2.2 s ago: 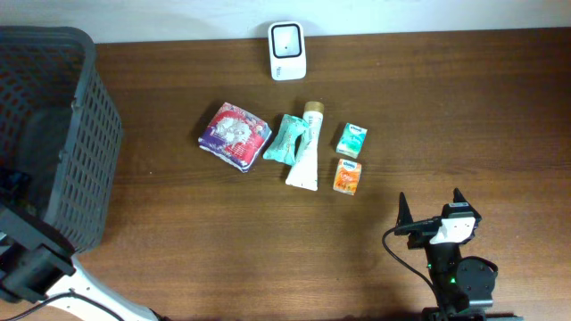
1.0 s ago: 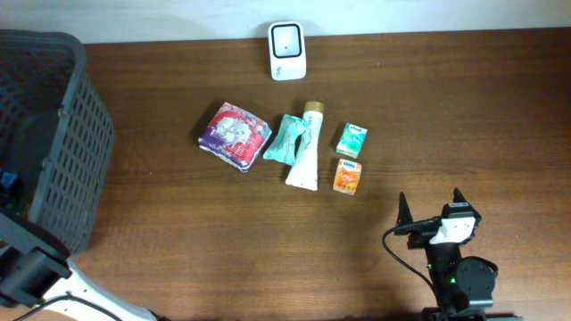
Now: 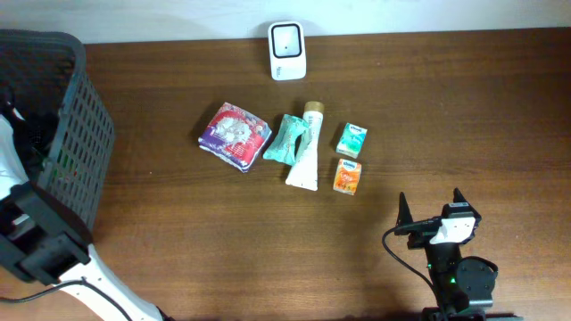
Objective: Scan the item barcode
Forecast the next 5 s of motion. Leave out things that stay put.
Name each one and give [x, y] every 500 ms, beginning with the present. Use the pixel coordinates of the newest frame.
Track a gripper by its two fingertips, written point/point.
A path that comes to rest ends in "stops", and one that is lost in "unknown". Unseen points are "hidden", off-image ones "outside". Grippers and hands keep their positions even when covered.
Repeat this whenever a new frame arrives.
jar with green lid: hidden hidden hidden hidden hidden [21, 54] [222, 86] [212, 135] [242, 153] [266, 168] [266, 168]
robot's left gripper: [33, 171]/[65, 141] [46, 173]/[67, 155] [41, 183]/[73, 154] [46, 189]/[79, 160] [38, 170]/[60, 150] [0, 68]/[19, 41] [202, 82]/[234, 78] [198, 131]/[228, 127] [249, 169]/[279, 171] [248, 144]/[284, 146] [86, 95]/[86, 95]

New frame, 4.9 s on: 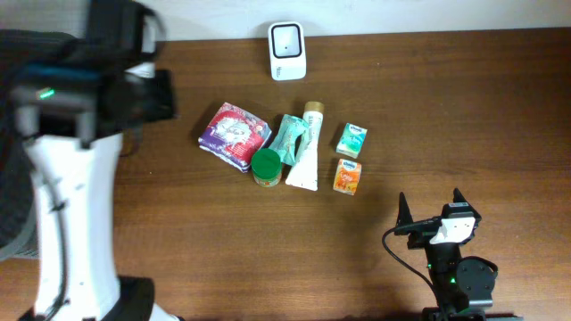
robot's left gripper: [153, 100]/[153, 100] outside [5, 195]/[5, 195] [48, 192]/[48, 192] [58, 184]/[58, 184] [26, 173]/[66, 131] [180, 168]/[228, 179] [141, 194]/[195, 177] stops
robot's right gripper: [404, 194]/[451, 190] [404, 194]/[451, 190] [404, 194]/[451, 190] [404, 194]/[451, 190] [404, 194]/[451, 190] [404, 194]/[451, 190] [404, 194]/[451, 190] [404, 194]/[451, 190] [380, 243]/[411, 196] [378, 116]/[417, 99] [294, 133]/[328, 114]

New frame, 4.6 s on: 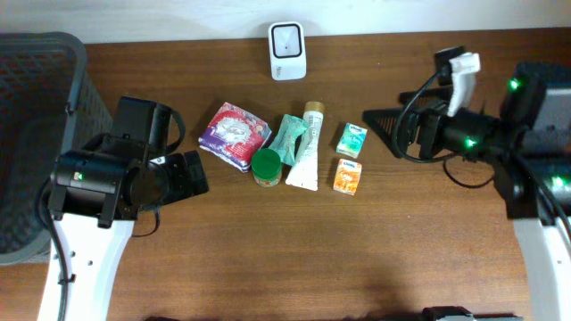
jar with green lid: [266, 168] [266, 168] [267, 169] [269, 171] [271, 173] [290, 176] [294, 177] [292, 177] [290, 177] stops
robot's right gripper: [364, 116]/[393, 100] [294, 128]/[332, 112] [270, 126]/[310, 133] [248, 151]/[286, 167] [253, 162]/[289, 176] [276, 165]/[314, 170] [276, 177]/[315, 181] [277, 162]/[309, 181] [276, 175]/[301, 176] [272, 168]/[309, 185] [275, 176]/[304, 193]

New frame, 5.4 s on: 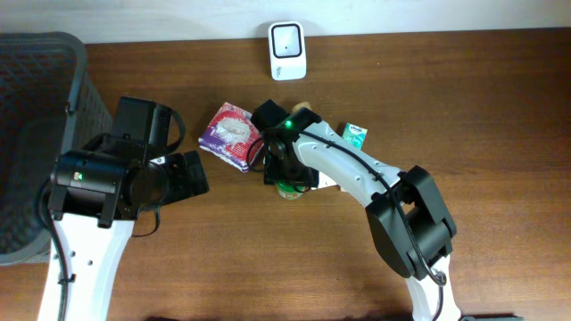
jar with green lid: [289, 182] [286, 182] [282, 174] [287, 179] [287, 179] [287, 179] [286, 179] [287, 179] [292, 132] [295, 91] [292, 79]
robot's right gripper: [275, 183]/[304, 184] [273, 173]/[299, 188] [269, 171]/[291, 171] [270, 187]/[309, 175] [267, 184]/[305, 173] [267, 185]/[300, 176] [270, 186]/[300, 179] [275, 184]/[298, 179] [292, 123]/[312, 128] [296, 79]/[301, 101] [293, 63]/[298, 88]

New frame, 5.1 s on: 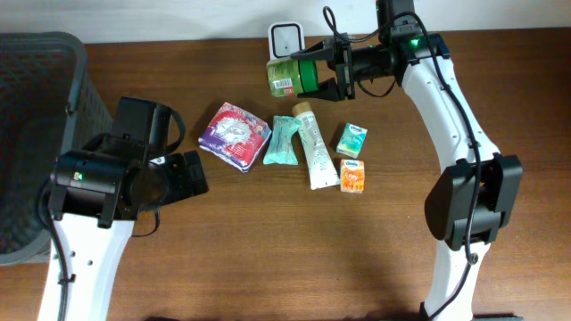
jar with green lid: [292, 77] [296, 65] [300, 36] [368, 43] [553, 95] [551, 133] stops
robot's right gripper: [293, 63]/[298, 87] [295, 66]/[304, 85] [283, 16]/[303, 22] [308, 29]/[327, 35] [547, 83]/[558, 102] [559, 98]/outside [393, 82]/[433, 96] [334, 139]/[374, 146] [345, 138]/[384, 146] [351, 138]/[371, 146] [350, 138]/[365, 144]

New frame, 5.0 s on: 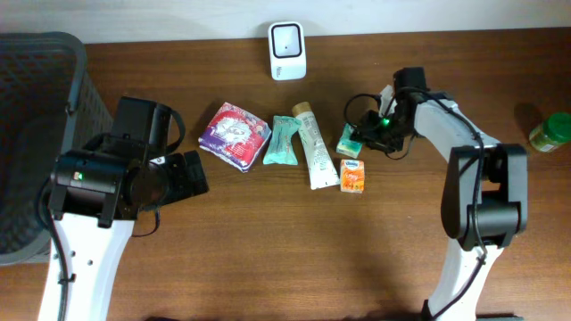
small teal tissue pack: [352, 140] [334, 144] [327, 133] [310, 138] [304, 140] [298, 142] [295, 119] [295, 57] [309, 26] [381, 59] [454, 92]
robot's right gripper: [350, 138]/[365, 144] [338, 144]/[338, 144] [333, 133]/[333, 133] [314, 139]/[314, 139] [299, 143]/[299, 143] [299, 143]/[299, 143] [299, 142]/[299, 142] [312, 27]/[313, 27] [296, 27]/[296, 26] [297, 39]/[297, 39] [419, 49]/[419, 49]

